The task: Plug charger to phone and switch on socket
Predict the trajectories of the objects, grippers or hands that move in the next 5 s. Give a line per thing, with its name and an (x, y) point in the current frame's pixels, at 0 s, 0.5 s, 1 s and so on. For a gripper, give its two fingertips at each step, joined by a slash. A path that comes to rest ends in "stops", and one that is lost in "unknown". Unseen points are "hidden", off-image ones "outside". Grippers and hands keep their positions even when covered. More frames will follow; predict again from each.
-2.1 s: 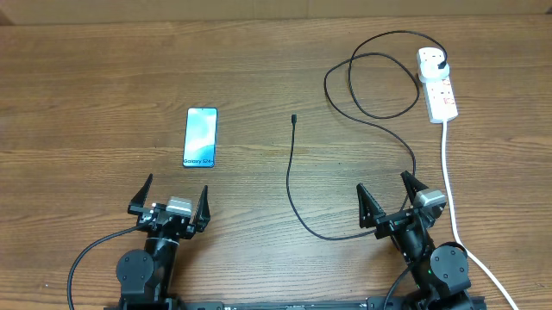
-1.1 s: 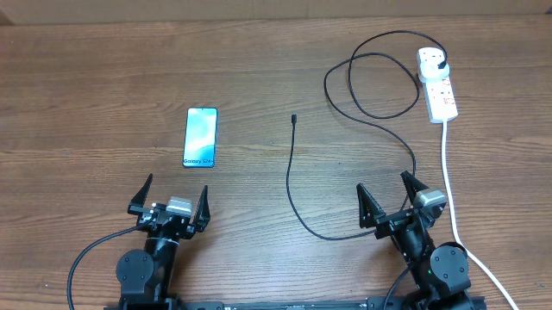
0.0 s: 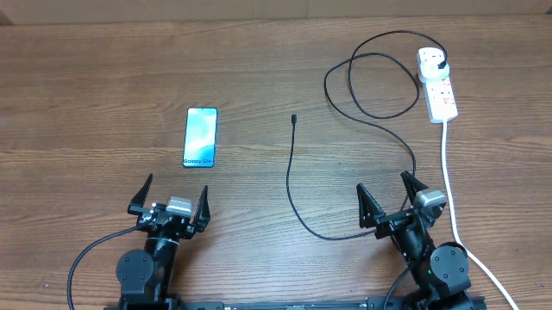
robot's left gripper: (153, 176)/(200, 186) (152, 175)/(199, 184) (153, 175)/(200, 184) (150, 177)/(198, 184) (143, 160)/(193, 168) (151, 131)/(198, 137) (172, 132)/(212, 133) (167, 136)/(206, 132) (170, 134)/(208, 130) (176, 129)/(214, 128) (175, 129)/(213, 128)

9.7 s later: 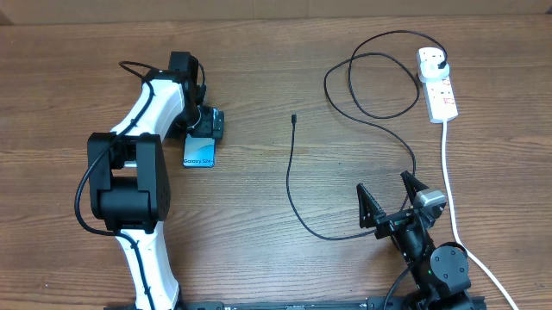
blue-screen Galaxy smartphone: (200, 137) (200, 137) (200, 137) (200, 137) (199, 130) (197, 117) (196, 116) (203, 114) (227, 117) (256, 102) (263, 95)
robot's left gripper: (180, 137)/(217, 137) (185, 141)/(213, 141) (186, 140)/(211, 140) (187, 140)/(210, 140) (187, 139)/(210, 138) (183, 120)/(207, 120) (182, 120)/(206, 118) (195, 118)/(218, 108) (224, 130)/(242, 110) (254, 114)/(264, 87) (259, 108)/(266, 80)

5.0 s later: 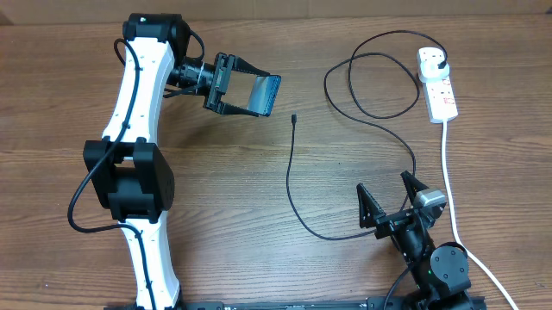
blue-screen Galaxy smartphone: (263, 95) (239, 111) (211, 124) (205, 127) (215, 127) (225, 126) (233, 126) (258, 137) (271, 146) (275, 149) (276, 150)
robot's left gripper: (259, 108)/(266, 80) (242, 123)/(254, 98) (196, 137)/(214, 119) (194, 137)/(214, 120) (202, 136)/(222, 119) (214, 135)/(231, 117) (221, 135)/(235, 116) (254, 146)/(269, 128) (270, 153)/(284, 134) stops
robot's right gripper: (362, 185)/(403, 173) (362, 185)/(403, 173) (365, 183)/(406, 173) (361, 185)/(399, 174) (348, 180)/(378, 168) (298, 148)/(325, 149) (276, 141)/(292, 148) (274, 140)/(286, 150) (278, 142)/(287, 150) stops

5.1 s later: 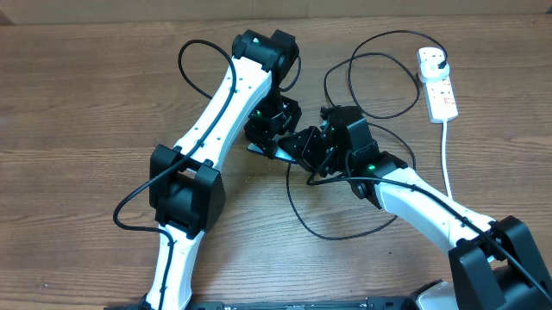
blue-screen Galaxy smartphone: (276, 150) (277, 151) (273, 155) (280, 151) (286, 128) (291, 105) (292, 101) (292, 100) (292, 97) (292, 94) (293, 91)
robot's left gripper: (273, 155)/(288, 135) (275, 153)/(288, 134) (279, 144)/(280, 142) (257, 131)/(262, 127) (252, 126)/(283, 109) (258, 119)/(286, 99) (272, 112)/(290, 91) (281, 104)/(296, 85) (283, 100)/(296, 85) (288, 94)/(294, 85) (289, 91)/(294, 83)
robot's right gripper: (281, 145)/(285, 148) (282, 147)/(284, 149) (284, 147)/(284, 147) (293, 143)/(293, 143) (299, 121)/(299, 121) (308, 105)/(308, 105) (306, 104)/(306, 104) (307, 101)/(307, 101) (300, 94)/(300, 94) stops

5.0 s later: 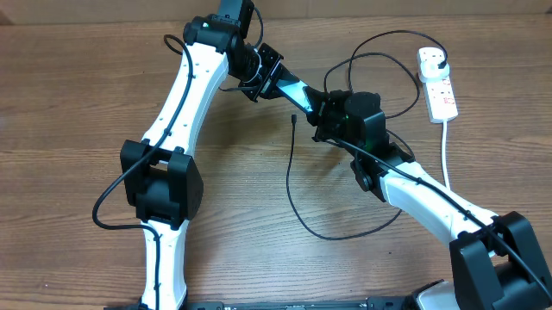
blue-screen Galaxy smartphone: (293, 91) (298, 88) (300, 84) (302, 83) (303, 82) (303, 80) (301, 80) (295, 81) (282, 84) (255, 93) (218, 105)
robot's left gripper: (289, 91)/(294, 83) (292, 87)/(296, 80) (294, 82)/(301, 71) (296, 78)/(300, 71) (295, 76)/(298, 70) (298, 70)/(299, 69) (297, 71)/(297, 71) (290, 73)/(290, 73) (265, 72)/(265, 72) (264, 81)/(264, 81) (230, 91)/(230, 91)
robot's right gripper: (305, 94)/(305, 94) (307, 92)/(307, 92) (308, 86)/(308, 86) (310, 86)/(310, 86) (308, 86)/(308, 86) (311, 84)/(311, 84) (308, 84)/(307, 87) (306, 90)/(302, 102) (317, 75)/(312, 112) (307, 112)/(332, 134) (303, 138)/(340, 146)

